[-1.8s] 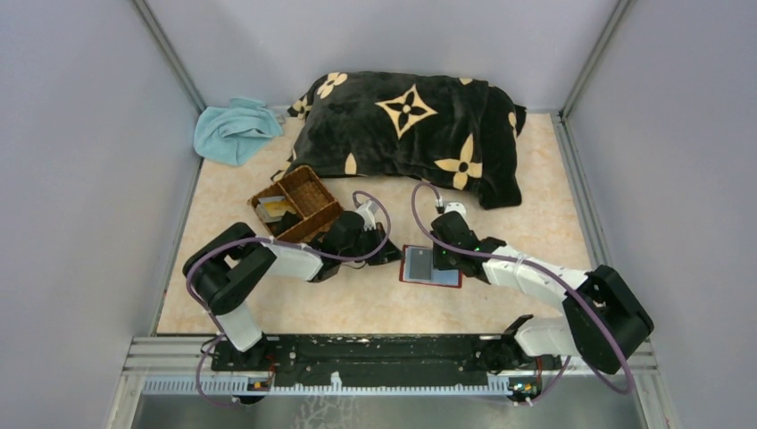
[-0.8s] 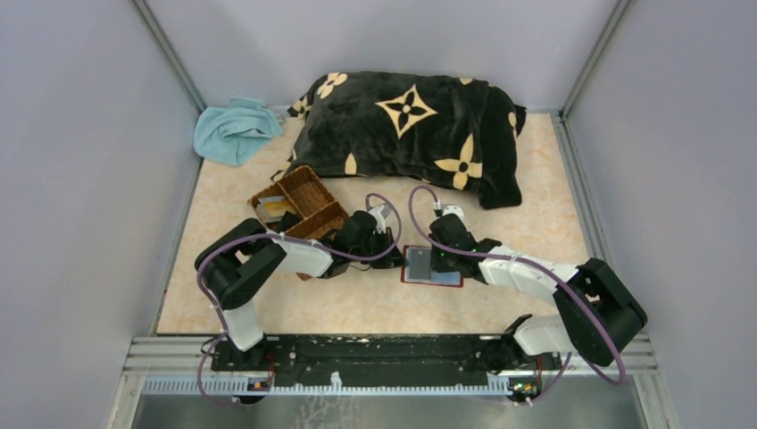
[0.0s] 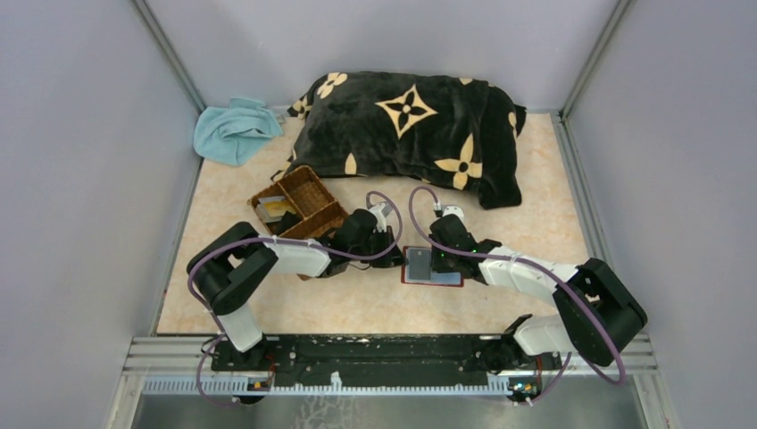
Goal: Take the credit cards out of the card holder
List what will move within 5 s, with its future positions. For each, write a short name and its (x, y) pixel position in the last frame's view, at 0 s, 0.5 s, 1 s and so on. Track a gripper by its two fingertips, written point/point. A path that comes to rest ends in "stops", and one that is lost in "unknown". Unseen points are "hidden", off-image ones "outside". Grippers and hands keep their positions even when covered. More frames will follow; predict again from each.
plain black card: (420, 263) (420, 263) (421, 264) (426, 266) (428, 266) (439, 263) stops
robot's left gripper: (407, 262)/(407, 262) (408, 265)/(408, 265) (411, 266)/(411, 266) (419, 270)/(419, 270) (419, 271)/(419, 271) (430, 257)/(430, 257) (432, 258)/(432, 258) (432, 258)/(432, 258) (411, 270)/(411, 270) (421, 264)/(430, 264) (423, 266)/(433, 266)
robot's right gripper: (433, 262)/(433, 262) (433, 262)/(433, 262) (434, 262)/(434, 262) (437, 260)/(437, 260) (437, 260)/(437, 260) (434, 261)/(434, 261) (438, 261)/(438, 261) (450, 246)/(450, 246) (434, 256)/(434, 256) (456, 255)/(456, 255) (456, 266)/(456, 266)

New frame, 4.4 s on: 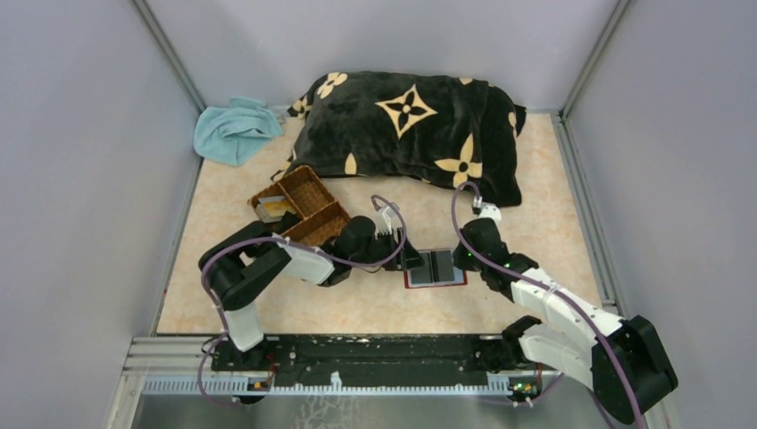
plain black card: (442, 267) (440, 267) (438, 267) (439, 267) (430, 266) (420, 266) (412, 266) (412, 265) (413, 262) stops
robot's left gripper: (419, 263)/(429, 264) (423, 267)/(432, 267) (427, 267)/(433, 267) (429, 270)/(429, 270) (424, 272)/(424, 272) (414, 273)/(414, 273) (404, 267)/(404, 267) (404, 266)/(404, 266) (404, 261)/(404, 261) stops
robot's right gripper: (454, 253)/(454, 253) (457, 267)/(457, 267) (452, 267)/(452, 267) (452, 267)/(452, 267) (451, 267)/(451, 267) (450, 266)/(450, 266) (449, 265)/(449, 265) (442, 260)/(442, 260) (424, 257)/(435, 252) (421, 257)/(432, 252) (419, 259)/(428, 252)

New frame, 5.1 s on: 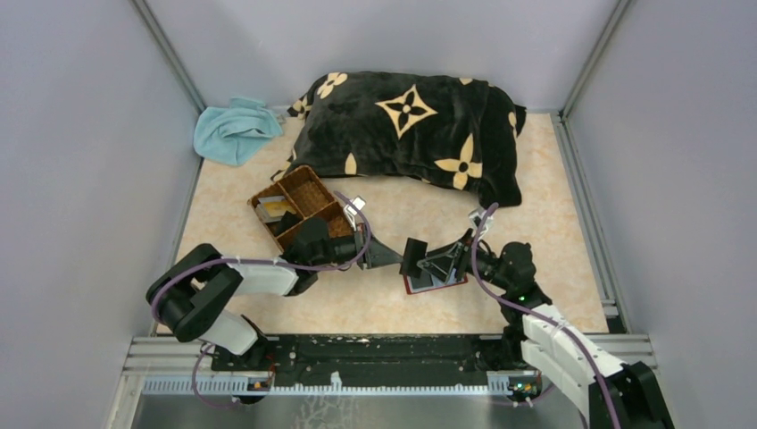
plain black card: (413, 257) (413, 257) (413, 260) (406, 272) (400, 285) (399, 291) (385, 255) (343, 234) (292, 223) (279, 217) (278, 213)
robot's left gripper: (402, 258)/(402, 258) (402, 259)/(402, 259) (401, 259)/(402, 260) (391, 257)/(392, 261) (390, 275)/(389, 280) (395, 281)/(395, 281) (389, 256)/(389, 256) (309, 204)/(309, 204) (263, 216)/(263, 216) (255, 213)/(255, 213) (250, 216)/(254, 207)
robot's right gripper: (420, 261)/(427, 253) (417, 260)/(421, 254) (418, 259)/(418, 259) (402, 287)/(402, 287) (401, 286)/(401, 286) (402, 290)/(402, 290) (408, 264)/(413, 257) (416, 261)/(424, 257) (415, 266)/(423, 262) stops

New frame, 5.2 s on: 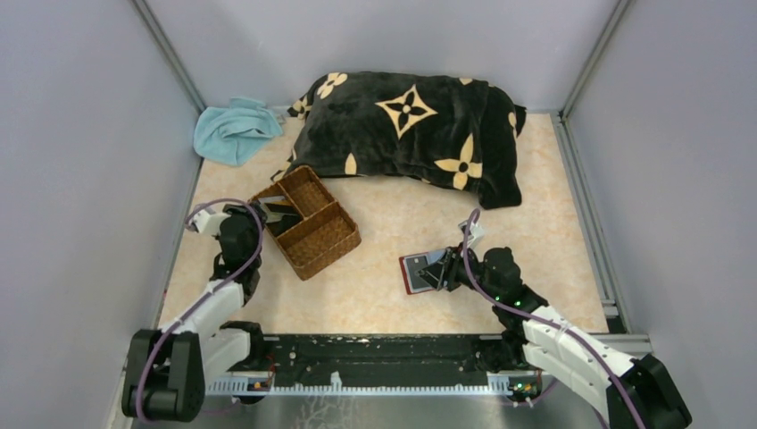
robot's left gripper: (246, 215)/(254, 203) (269, 198)/(269, 198) (371, 264)/(371, 264) (408, 267)/(408, 267) (409, 278)/(409, 278) (408, 280)/(408, 280) stops
robot's right gripper: (416, 270)/(424, 267) (423, 268)/(423, 268) (431, 267)/(431, 267) (436, 270)/(436, 270) (434, 270)/(434, 270) (431, 268)/(437, 269) (426, 269)/(434, 269) (421, 268)/(428, 268) (418, 266)/(425, 266) (418, 275)/(425, 275) (411, 278)/(417, 278)

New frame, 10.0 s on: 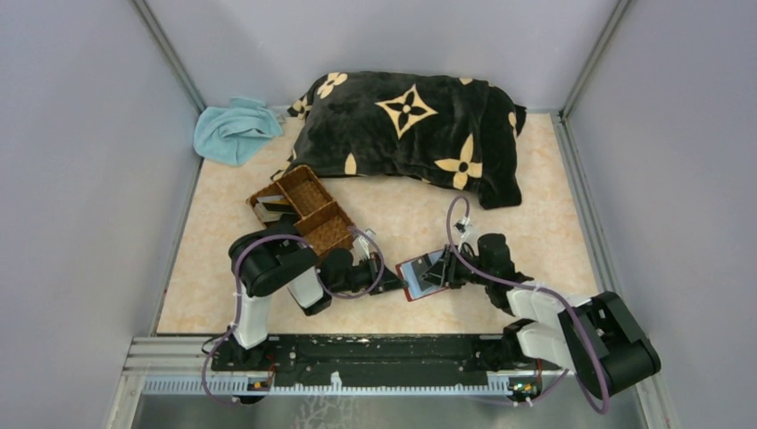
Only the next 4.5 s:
black card with chip: (425, 273) (423, 274) (423, 274) (436, 261) (435, 256) (420, 273) (416, 276) (415, 275) (415, 275) (357, 221)
robot's left gripper: (407, 283)/(407, 283) (406, 283)/(406, 283) (405, 284)/(405, 284) (401, 286)/(401, 286) (409, 260)/(415, 263) (398, 233)/(405, 242) (403, 257)/(404, 268) (407, 276)/(407, 281) (408, 277)/(408, 277) (365, 218)/(365, 218)
robot's right gripper: (420, 276)/(425, 276) (428, 270)/(432, 270) (431, 271)/(431, 271) (444, 260)/(444, 260) (444, 256)/(444, 256) (431, 273)/(431, 273) (426, 275)/(426, 275) (424, 274)/(424, 274) (424, 274)/(424, 274) (430, 261)/(437, 258)

